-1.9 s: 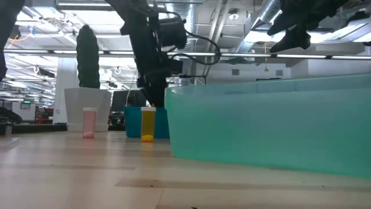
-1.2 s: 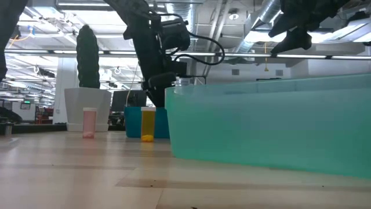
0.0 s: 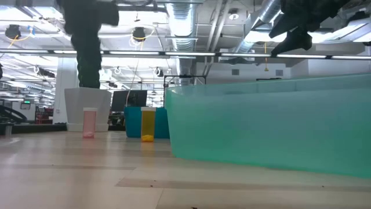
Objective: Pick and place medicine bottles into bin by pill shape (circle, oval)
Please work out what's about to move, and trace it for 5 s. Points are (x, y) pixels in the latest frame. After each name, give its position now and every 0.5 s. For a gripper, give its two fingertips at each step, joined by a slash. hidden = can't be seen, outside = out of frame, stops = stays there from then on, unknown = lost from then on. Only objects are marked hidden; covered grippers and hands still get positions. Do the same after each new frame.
pink medicine bottle: (89, 123) (89, 123) (89, 123) (89, 123) (89, 123) (89, 123) (125, 76) (171, 21) (212, 12) hidden hidden
robot's left gripper: (100, 71)/(100, 64) (98, 100)/(96, 100) (94, 107)/(91, 108) (94, 107)/(91, 108) (93, 112)/(90, 114) (92, 113)/(90, 114) (107, 92)/(108, 90) (166, 14)/(169, 7) (231, 23)/(235, 18) (253, 87)/(256, 85) (250, 116)/(254, 117)

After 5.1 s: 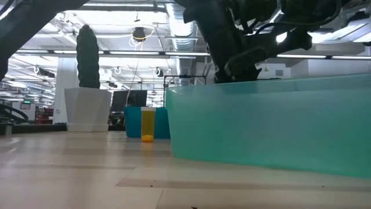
robot's left gripper: (250, 116)/(254, 117) (249, 113)/(255, 116) (237, 67)/(241, 64) (147, 6)/outside outside outside outside outside outside outside (78, 47)/(73, 38)

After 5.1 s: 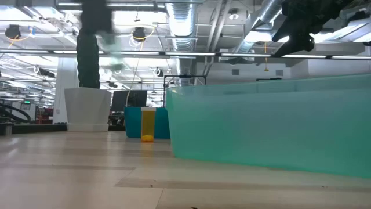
pale green medicine bottle: (112, 51) (209, 39) (269, 49) hidden hidden (251, 53) (233, 69) hidden hidden hidden hidden
robot's left gripper: (110, 44)/(109, 36) (203, 34)/(206, 29) (262, 42)/(267, 36) (273, 69)/(278, 65) (269, 83)/(272, 82) (230, 43)/(231, 39) (231, 52)/(230, 48) (243, 97)/(244, 97) (240, 113)/(242, 113) (237, 109)/(237, 109) (233, 112)/(233, 112)
robot's right gripper: (272, 41)/(275, 56) (273, 42)/(275, 57) (277, 49)/(280, 62) (279, 52)/(283, 64) (280, 52)/(283, 64) stops

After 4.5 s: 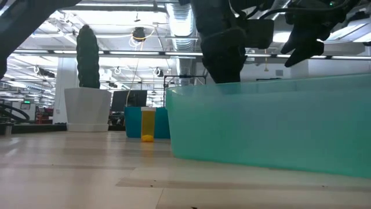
amber medicine bottle: (148, 124) (148, 124) (148, 124) (148, 124) (148, 124) (148, 124) (147, 124) (146, 124) (146, 124) (146, 124) (161, 92)
robot's left gripper: (237, 109)/(237, 109) (233, 112)/(233, 112) (234, 112)/(233, 112) (235, 75)/(236, 71) (180, 39)/(173, 29) (160, 70)/(151, 65) (156, 96)/(145, 96) (159, 111)/(147, 112) (154, 113)/(142, 114) (151, 113)/(145, 114) (160, 92)/(156, 91)

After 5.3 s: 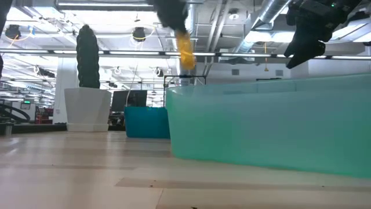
amber medicine bottle: (185, 49) (212, 35) (219, 67) (226, 99) (222, 121) (223, 121) (224, 130) stops
robot's left gripper: (185, 42)/(183, 37) (212, 23)/(211, 16) (229, 63)/(228, 59) (222, 88)/(220, 87) (221, 102)/(218, 103) (222, 101)/(218, 102) (223, 111)/(218, 113) (232, 98)/(225, 101) (215, 42)/(207, 37) (178, 76)/(167, 71) (185, 96)/(175, 95)

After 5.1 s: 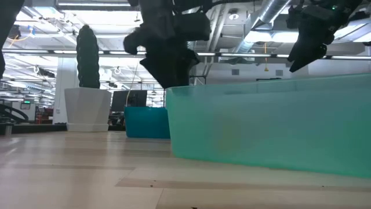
pale yellow medicine bottle: hidden hidden hidden hidden (183, 106) (204, 77) (218, 87) (217, 121) stops
robot's left gripper: (186, 99)/(175, 99) (190, 101)/(177, 101) (182, 116)/(170, 117) (180, 116)/(172, 117) (179, 93)/(174, 92) (210, 22)/(206, 16) (218, 72)/(212, 70) (216, 106)/(208, 108) (216, 107)/(206, 107) (221, 106)/(206, 107) (235, 70)/(224, 66)

